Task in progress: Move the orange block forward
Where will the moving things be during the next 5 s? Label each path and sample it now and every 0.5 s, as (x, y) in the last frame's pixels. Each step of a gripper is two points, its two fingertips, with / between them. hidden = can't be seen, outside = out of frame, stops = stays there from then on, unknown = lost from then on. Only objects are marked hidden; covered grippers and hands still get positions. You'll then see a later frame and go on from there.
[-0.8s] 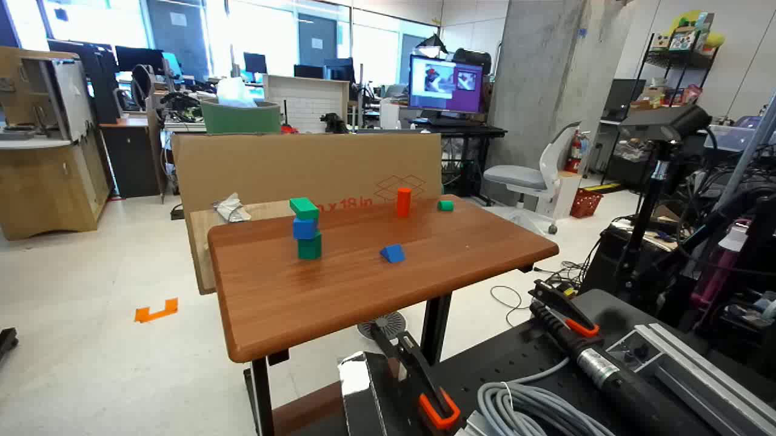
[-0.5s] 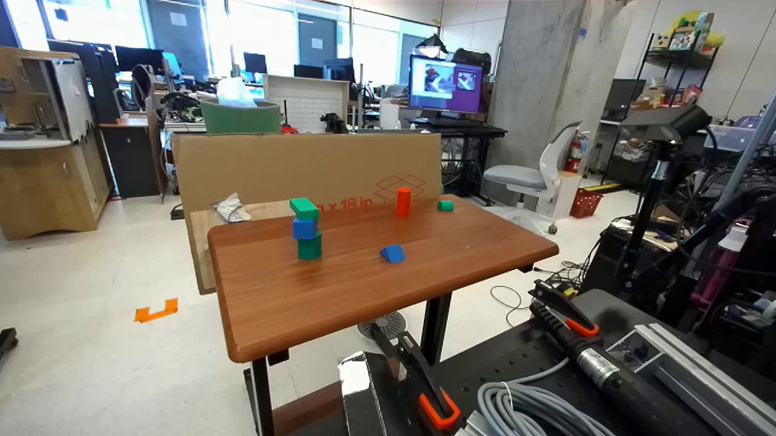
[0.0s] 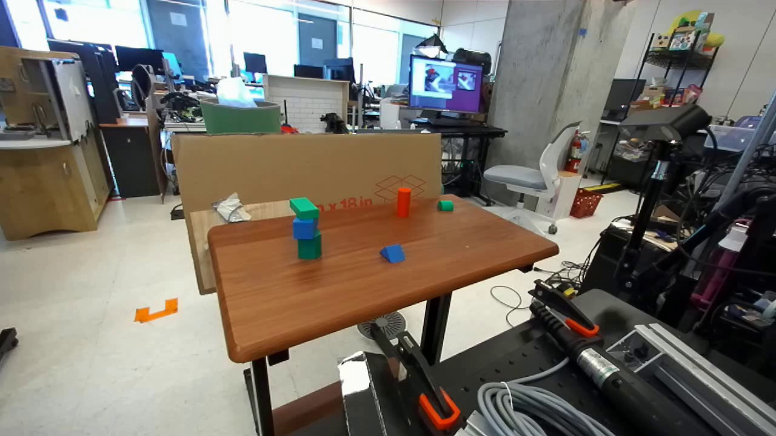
orange cylinder block: (404, 202) (404, 202) (404, 202) (404, 202) (404, 202) (404, 202) (404, 202) (405, 202) (413, 195) (431, 184) (456, 210)
gripper: outside (563, 38)/(542, 28) (490, 80)/(468, 81) (456, 123)/(433, 124) (434, 163)/(411, 168) (422, 184)/(397, 191) (419, 191)/(396, 200) (414, 205)/(397, 213) (409, 206)/(401, 210) (434, 193)/(426, 196) (462, 225)/(455, 229)

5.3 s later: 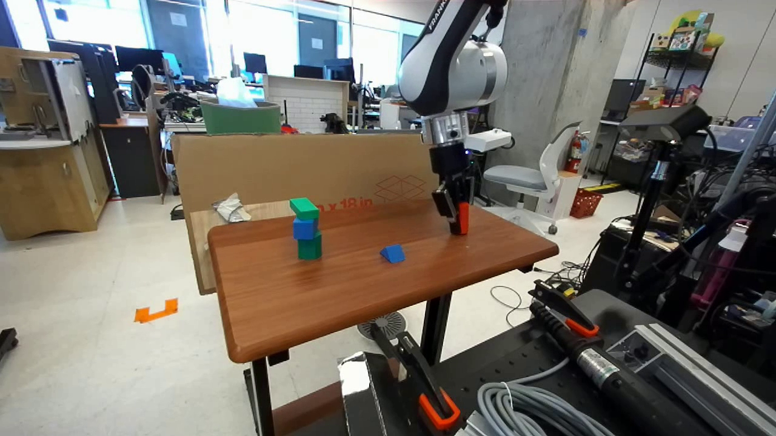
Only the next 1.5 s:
gripper: (464, 227)/(457, 232) (469, 228)/(457, 239) (461, 207)/(445, 221) (453, 163)/(434, 172)

